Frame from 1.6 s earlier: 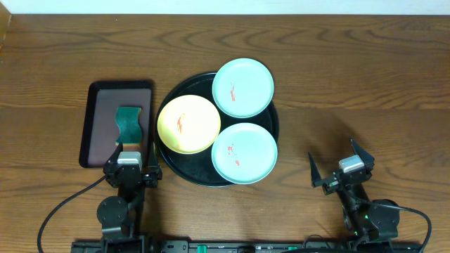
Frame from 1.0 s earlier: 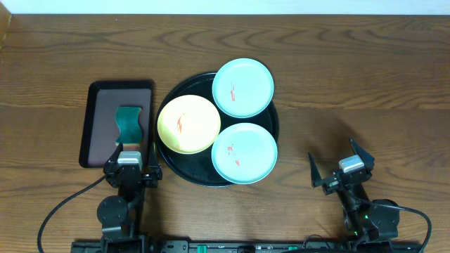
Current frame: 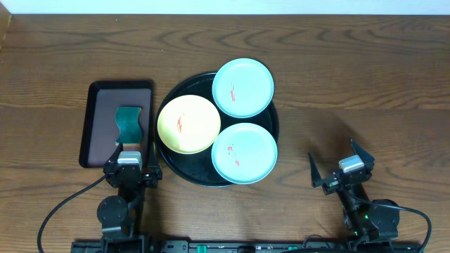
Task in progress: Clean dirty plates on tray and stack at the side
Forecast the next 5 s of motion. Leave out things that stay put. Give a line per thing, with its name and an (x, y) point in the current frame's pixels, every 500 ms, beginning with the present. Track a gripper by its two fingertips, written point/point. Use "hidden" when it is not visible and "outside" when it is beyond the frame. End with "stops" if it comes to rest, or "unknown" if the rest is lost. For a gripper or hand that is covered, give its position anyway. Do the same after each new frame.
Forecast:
robot's left gripper: (123, 144)/(152, 144) (123, 144)/(152, 144) (123, 144)/(152, 144) (123, 144)/(152, 144) (123, 144)/(152, 144) (123, 143)/(152, 144) (124, 144)/(153, 144) (115, 130)/(145, 130) (106, 107)/(139, 107) (113, 99)/(144, 99) (121, 97)/(150, 96)
robot's right gripper: (310, 153)/(347, 139) (310, 153)/(347, 139) (310, 152)/(347, 139) (310, 152)/(348, 139) (310, 152)/(348, 139) (311, 151)/(349, 138) (311, 151)/(349, 138) (317, 145)/(357, 133) (323, 125)/(365, 112) (321, 107)/(362, 96) (301, 89)/(333, 83)

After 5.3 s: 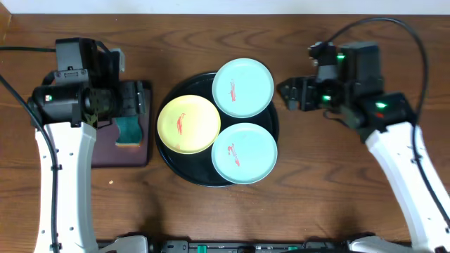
green and yellow sponge: (129, 127) (129, 127) (129, 127) (129, 127) (129, 127) (129, 127) (129, 127) (129, 127) (130, 128) (132, 126) (142, 113)
robot's left gripper: (111, 100)/(141, 98) (91, 107)/(121, 99) (90, 112)/(119, 103) (94, 114)/(123, 105) (94, 113)/(123, 105) (98, 113)/(125, 105) (114, 120)/(129, 117) (125, 126)/(133, 124) (129, 127)/(135, 125) (130, 125)/(132, 124) (122, 108)/(123, 108)
robot's right gripper: (276, 88)/(302, 85) (234, 90)/(252, 89) (218, 113)/(228, 112) (217, 121)/(223, 120) (217, 123)/(222, 123) stops

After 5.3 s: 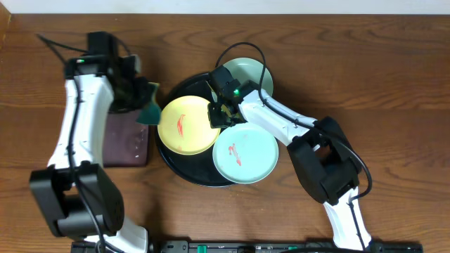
green and yellow sponge: (148, 105) (178, 117) (194, 123) (192, 123) (189, 122) (170, 116) (138, 113) (105, 118) stops
yellow plate: (189, 125) (190, 126) (190, 127) (190, 127) (190, 127) (190, 127) (189, 127) (188, 128) (190, 125) (195, 113) (198, 96)
robot's left gripper: (148, 102)/(149, 102) (179, 118)/(180, 118) (189, 122)/(191, 122) (181, 127)/(182, 127) (187, 116)/(189, 116) (175, 114)/(177, 114) (121, 105)/(122, 105) (98, 113)/(99, 113) stops
robot's right gripper: (220, 120)/(220, 120) (221, 121)/(221, 121) (221, 121)/(221, 121) (221, 121)/(221, 121) (221, 121)/(221, 121) (221, 121)/(221, 121) (221, 121)/(221, 121) (218, 121)/(218, 121) (217, 122)/(217, 122) (225, 96)/(225, 96) (218, 89)/(218, 89)

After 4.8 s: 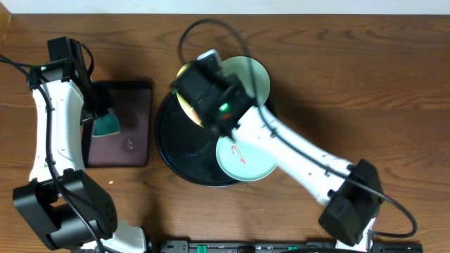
green and yellow sponge: (106, 117) (106, 117) (106, 117) (106, 117) (106, 117) (106, 117) (106, 117) (106, 117) (108, 116) (110, 115) (122, 112)
yellow plate: (199, 96) (198, 95) (193, 112) (289, 73) (322, 101) (322, 120) stops
mint green plate: (248, 150) (248, 150) (248, 150) (248, 150) (248, 150) (248, 150) (248, 150) (248, 150) (245, 151) (230, 148) (201, 141)
robot's left gripper: (99, 113)/(101, 112) (99, 113)/(101, 112) (99, 113)/(101, 112) (99, 113)/(101, 113) (99, 113)/(101, 113) (99, 113)/(101, 112) (99, 113)/(101, 112) (99, 113)/(101, 112) (101, 112)/(103, 111) (102, 112)/(103, 111) (114, 108)/(115, 107)
robot's right gripper: (228, 84)/(228, 84) (216, 89)/(216, 89) (217, 94)/(217, 94) (328, 65)/(328, 65) (362, 109)/(362, 109) (353, 130)/(356, 131) (349, 111)/(359, 115) (291, 121)/(302, 122) (270, 143)/(275, 143) (265, 134)/(265, 134) (231, 137)/(231, 137)

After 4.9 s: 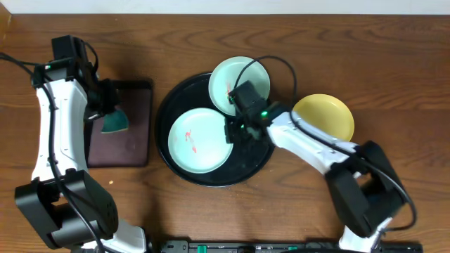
green and yellow sponge: (114, 114) (153, 112) (185, 133) (190, 142) (193, 139) (193, 143) (193, 138) (205, 138) (167, 112) (137, 108) (137, 108)
mint green plate: (200, 141) (201, 143) (201, 143) (201, 143) (201, 141) (202, 141) (201, 141) (201, 142) (202, 142) (211, 129) (214, 103)
robot's left gripper: (108, 109)/(110, 109) (151, 104)/(152, 103) (182, 131)/(183, 131) (191, 137)/(192, 137) (193, 130)/(194, 130) (201, 139)/(203, 139) (188, 132)/(189, 132) (206, 131)/(207, 131) (164, 107)/(166, 107) (132, 104)/(133, 103) (132, 104)/(133, 103)
robot's right gripper: (231, 133)/(231, 133) (231, 140)/(231, 140) (231, 140)/(231, 140) (231, 140)/(231, 140) (231, 140)/(231, 140) (231, 139)/(231, 139) (231, 139)/(231, 139) (231, 139)/(231, 139) (232, 140)/(232, 140) (240, 120)/(240, 120) (244, 99)/(244, 99)

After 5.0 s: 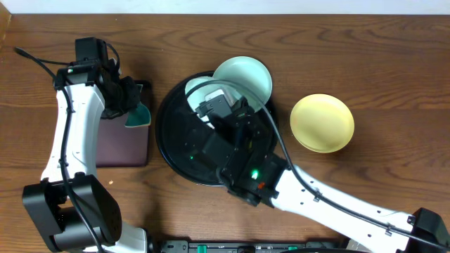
green and yellow sponge: (137, 108) (137, 108) (137, 108) (137, 108) (137, 108) (137, 108) (137, 108) (137, 108) (137, 108) (144, 108) (161, 108)
mint green plate: (214, 103) (221, 96) (238, 106) (324, 96) (327, 116) (323, 122) stops
mint green plate: (241, 86) (241, 86) (241, 86) (241, 86) (241, 86) (241, 86) (241, 86) (241, 86) (239, 91) (231, 102) (214, 119)
robot's left gripper: (132, 104)/(133, 103) (132, 104)/(133, 103) (132, 104)/(133, 103) (132, 104)/(133, 103) (132, 104)/(133, 103) (132, 104)/(133, 103) (132, 104)/(133, 103) (132, 104)/(133, 103) (132, 104)/(133, 103) (132, 104)/(133, 103) (154, 104)/(155, 104)
robot's right gripper: (244, 99)/(244, 99) (251, 97)/(251, 97) (274, 99)/(274, 99) (360, 107)/(360, 107) (360, 126)/(360, 126) (345, 118)/(351, 121) (295, 65)/(309, 65) (264, 73)/(276, 71) (267, 80)/(270, 79) (257, 97)/(257, 97) (239, 119)/(239, 119)

